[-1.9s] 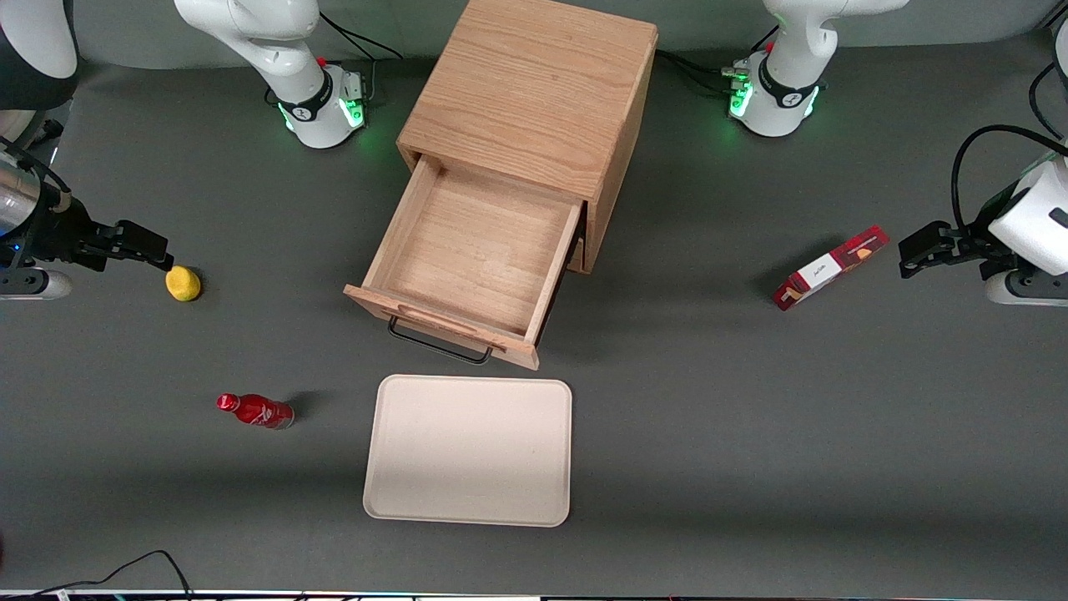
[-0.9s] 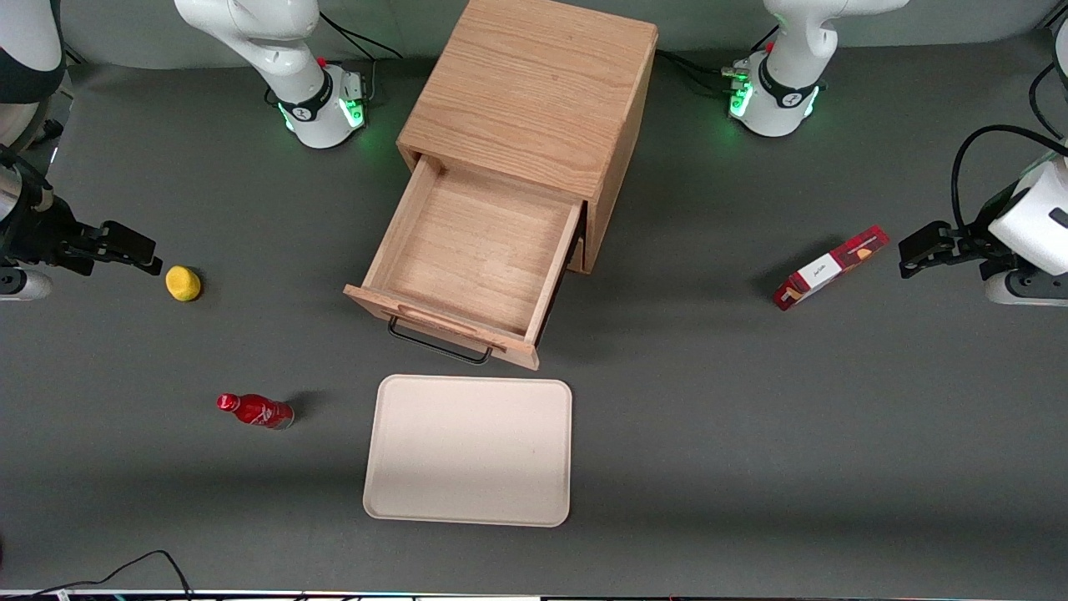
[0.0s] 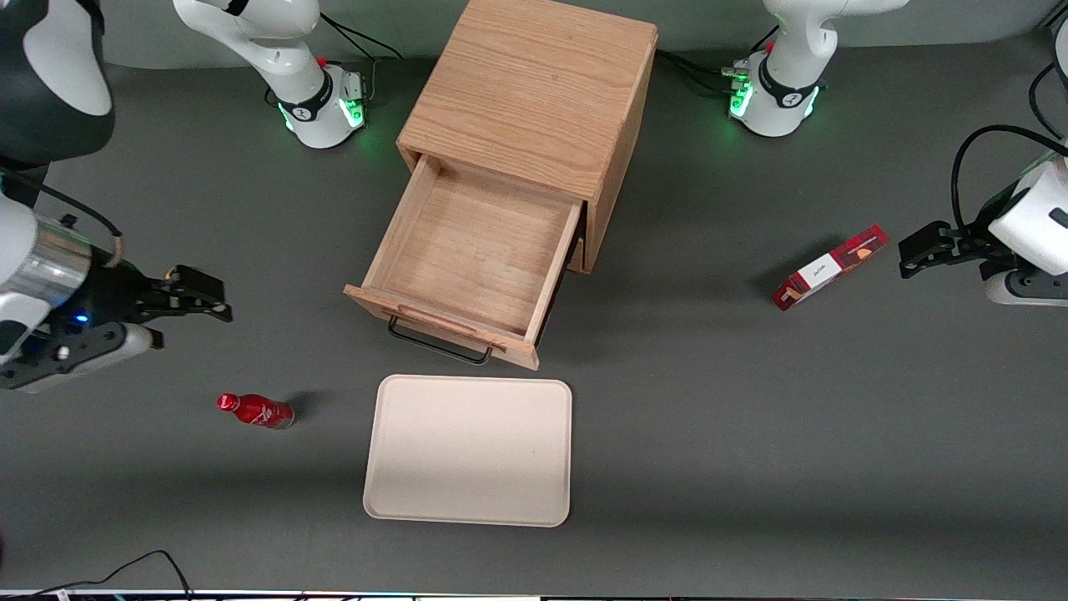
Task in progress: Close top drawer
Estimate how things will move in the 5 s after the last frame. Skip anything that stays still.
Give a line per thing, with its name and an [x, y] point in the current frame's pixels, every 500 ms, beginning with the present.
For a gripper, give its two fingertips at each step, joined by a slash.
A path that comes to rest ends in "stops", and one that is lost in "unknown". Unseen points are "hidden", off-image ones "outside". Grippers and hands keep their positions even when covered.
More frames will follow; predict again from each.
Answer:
gripper: [170, 342]/[232, 317] [250, 361]/[305, 320] [295, 374]/[336, 320] [323, 381]/[358, 326] [346, 385]/[377, 332] [363, 392]/[391, 340] [401, 380]/[426, 330] [410, 377]/[434, 329] [413, 378]/[436, 331] [415, 378]/[438, 331] [423, 373]/[447, 327]

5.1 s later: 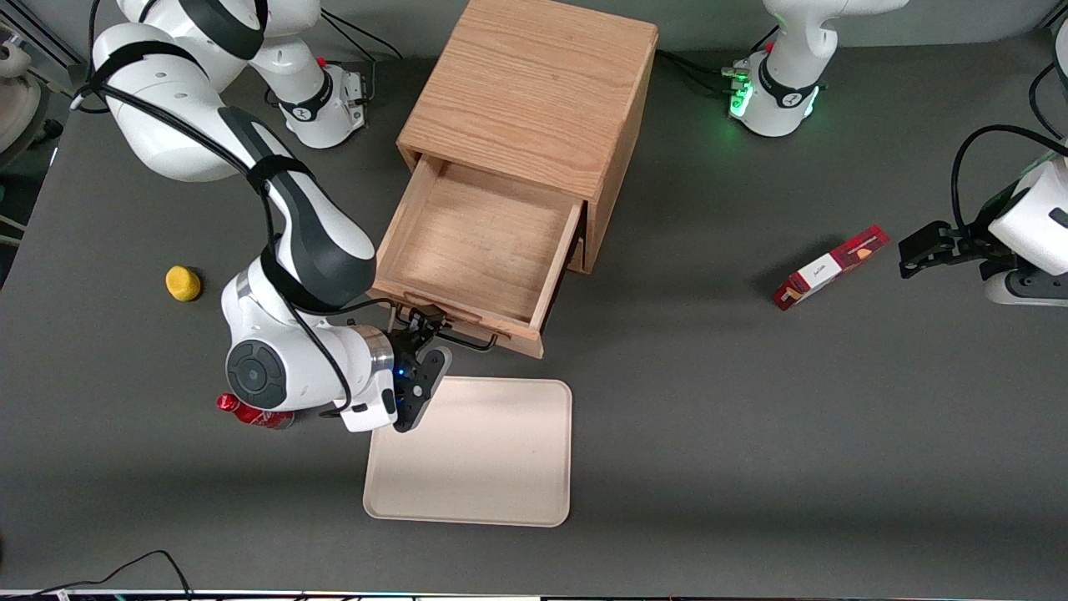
wooden top drawer: [477, 250] [484, 236] [490, 222] [496, 210] [502, 195] [508, 179] [514, 163] [519, 152] stops
gripper: [424, 373]/[448, 327] [437, 354]/[461, 307] [443, 333]/[467, 288] [442, 316]/[466, 271] [455, 297]/[480, 252] [460, 281]/[485, 236] [467, 265]/[492, 221] [474, 247]/[499, 204] [472, 245]/[499, 202] [469, 229]/[499, 182] [356, 201]/[409, 162]

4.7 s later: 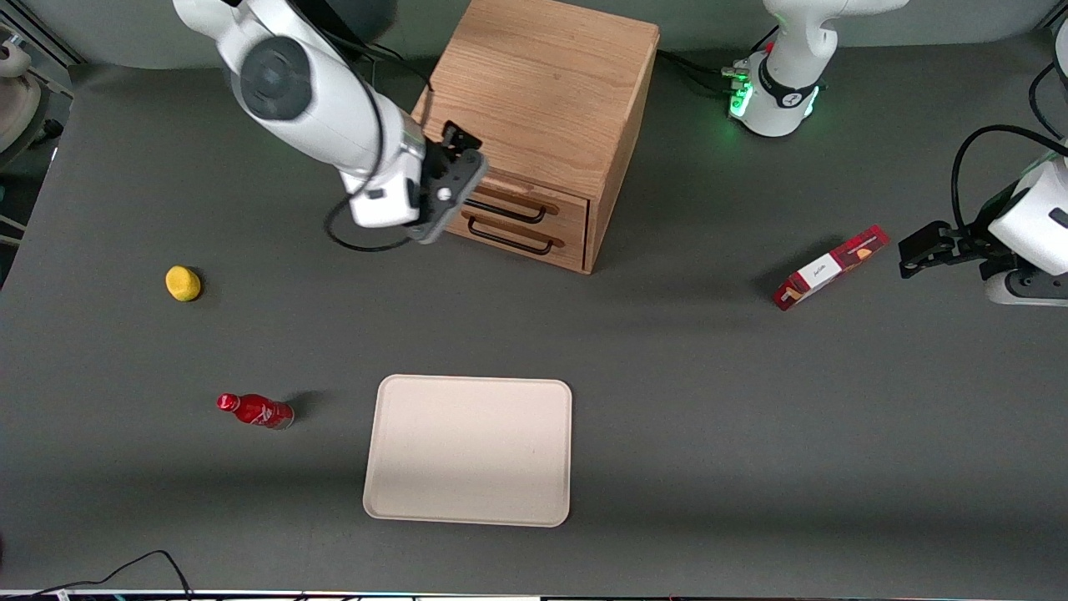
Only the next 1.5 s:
gripper: [442, 216]/[478, 168] [254, 203]/[318, 176] [131, 216]/[194, 207] [132, 237]/[190, 234]

